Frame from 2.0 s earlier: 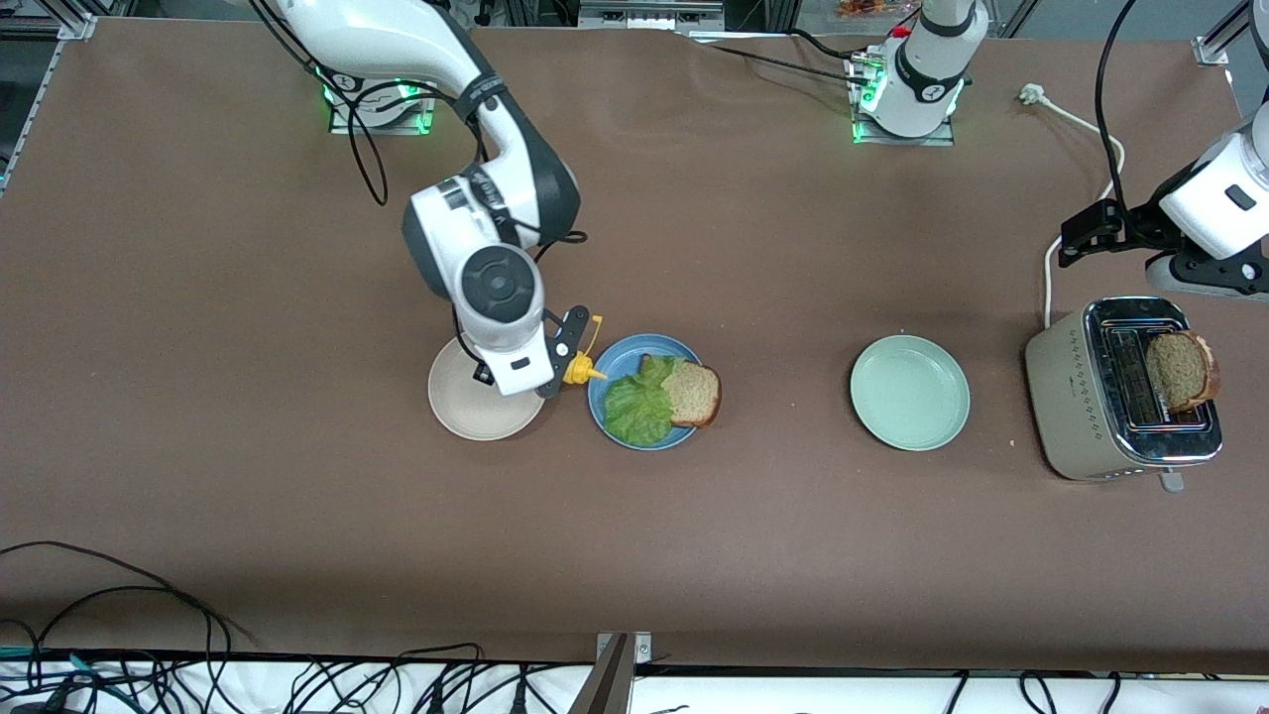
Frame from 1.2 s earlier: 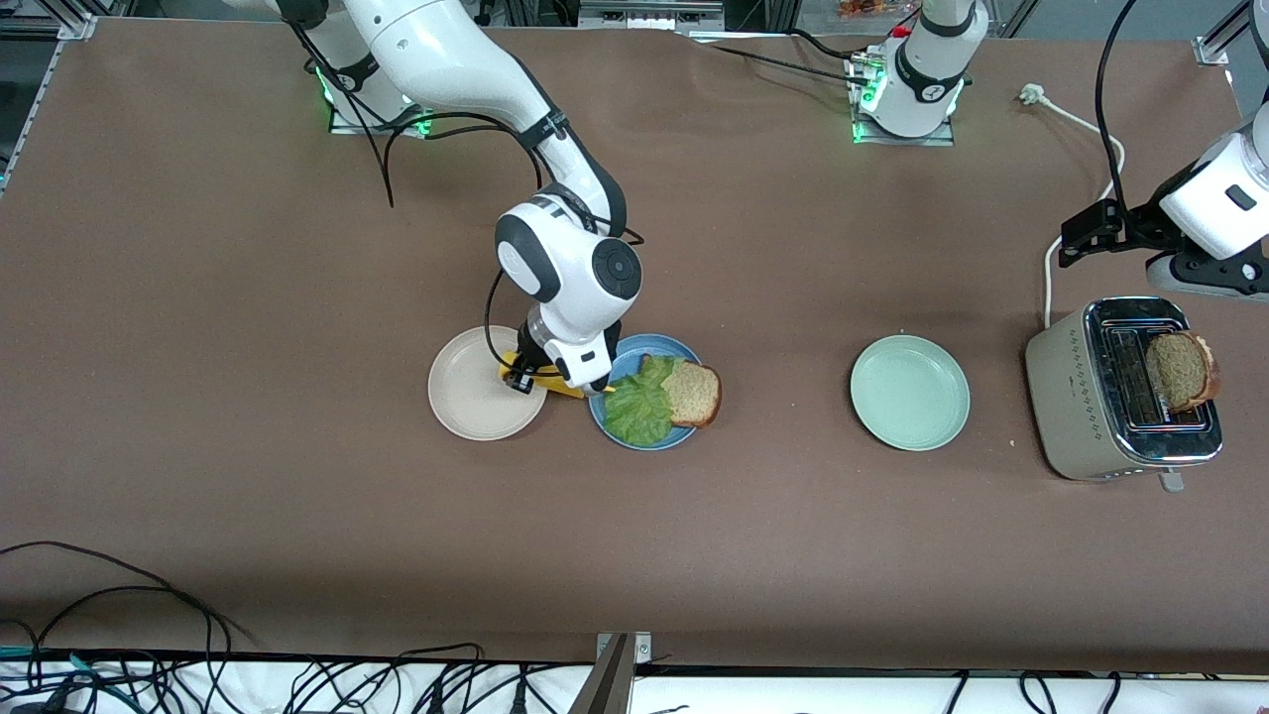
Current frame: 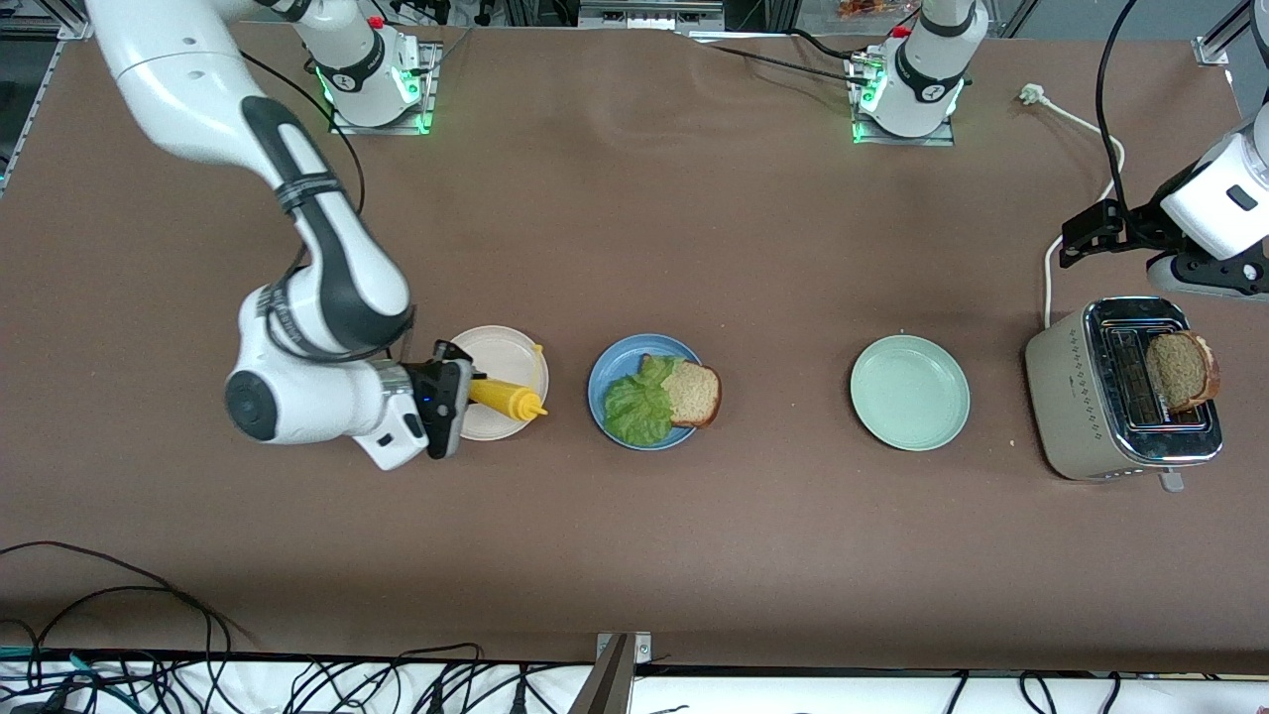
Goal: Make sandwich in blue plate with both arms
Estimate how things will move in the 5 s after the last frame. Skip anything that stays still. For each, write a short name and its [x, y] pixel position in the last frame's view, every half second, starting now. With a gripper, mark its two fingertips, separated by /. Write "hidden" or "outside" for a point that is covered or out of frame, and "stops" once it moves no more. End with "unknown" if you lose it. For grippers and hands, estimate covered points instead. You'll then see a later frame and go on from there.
yellow mustard bottle: [502, 399] [430, 389] [375, 366] stops
robot's left gripper: [1065, 259]/[1145, 270] [1065, 259]/[1145, 270] [1066, 260]/[1146, 270] [1073, 260]/[1153, 269] [1073, 261]/[1153, 270] [1073, 261]/[1153, 270] [1079, 261]/[1158, 270] [1079, 262]/[1159, 271] [1089, 265]/[1168, 273] [1174, 299]/[1248, 303] [1202, 358]/outside
robot's right gripper: [476, 399]/[480, 378] [426, 398]/[423, 378] [390, 383]/[384, 364] [390, 378]/[384, 360] [397, 376]/[392, 362] [387, 395]/[374, 352] [333, 401]/[317, 352] [253, 400]/[245, 344] [194, 361]/[216, 306] [158, 274]/[219, 242] [157, 229]/[231, 208]

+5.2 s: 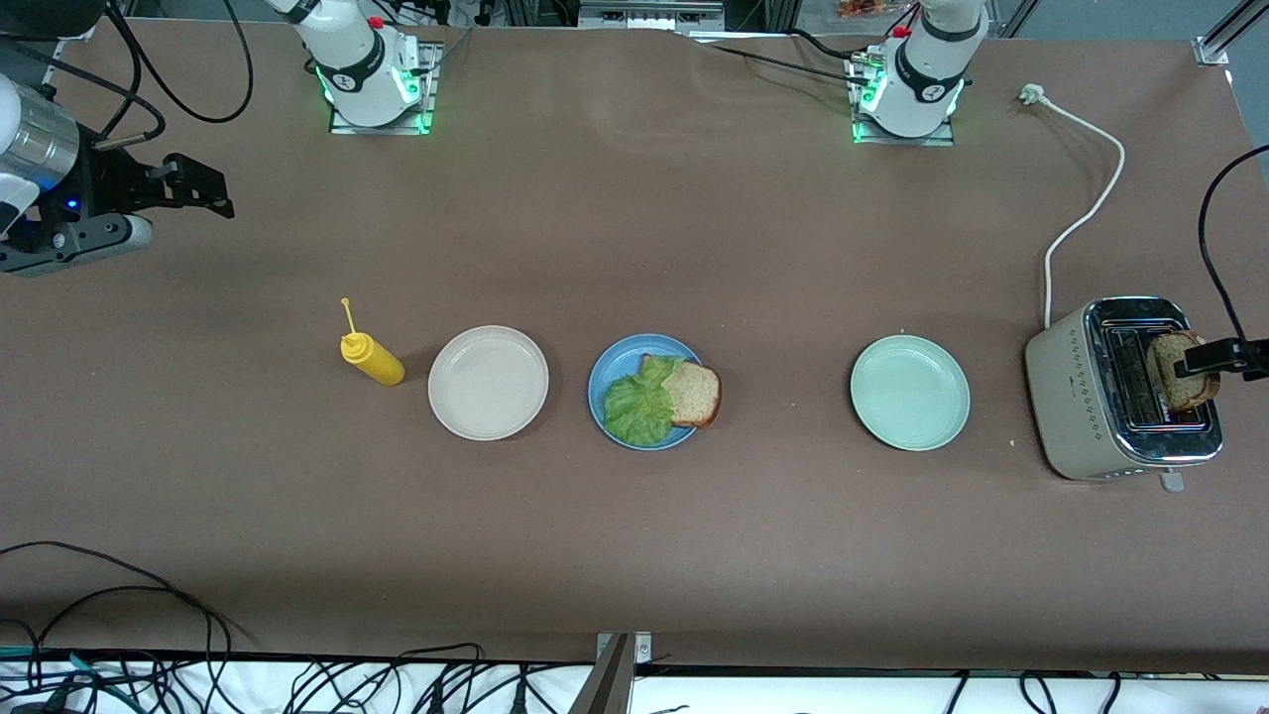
toasted bread slice: [1180, 371] [1179, 370] [1189, 361] [1210, 329] [1080, 321] [894, 317] [744, 332] [677, 359] [645, 377] stops
robot's left gripper: [1181, 370]/[1244, 373] [1178, 374]/[1196, 375] [1205, 363]/[1214, 363] [1258, 319]/[1266, 320] [1111, 316]/[1118, 319] [909, 310]/[913, 314] [768, 332]/[771, 336] [665, 364]/[668, 366] [667, 385]/[670, 386] [687, 399]/[714, 413] [777, 388]/[818, 417]
robot's right gripper: [154, 232]/[227, 213] [135, 237]/[210, 220] [108, 240]/[186, 228] [87, 240]/[166, 233] [72, 239]/[153, 233] [69, 240]/[150, 234] [59, 239]/[143, 234] [53, 238]/[139, 234] [36, 234]/[125, 231] stops

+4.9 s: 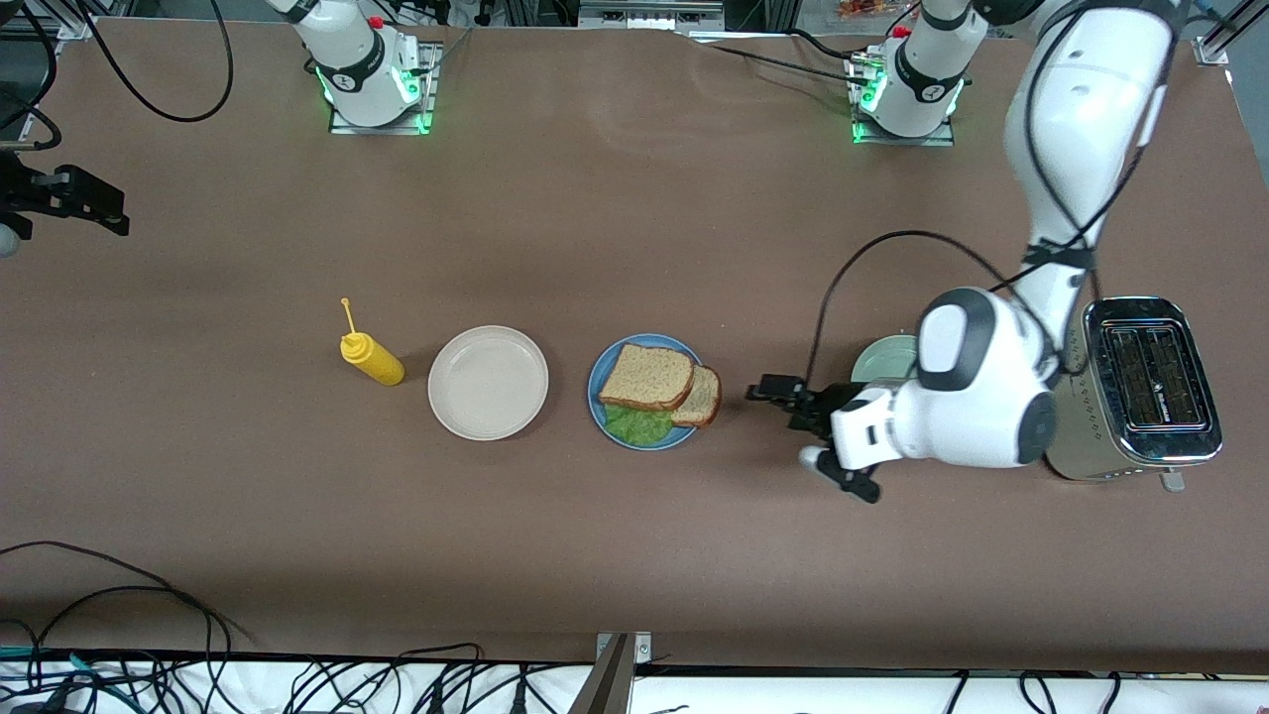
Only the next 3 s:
robot's left gripper: [751, 391]/[790, 419] [890, 359]/[941, 390] [948, 316]/[1025, 343] [983, 261]/[1063, 283] [981, 240]/[1059, 261] [979, 239]/[1057, 260] unknown

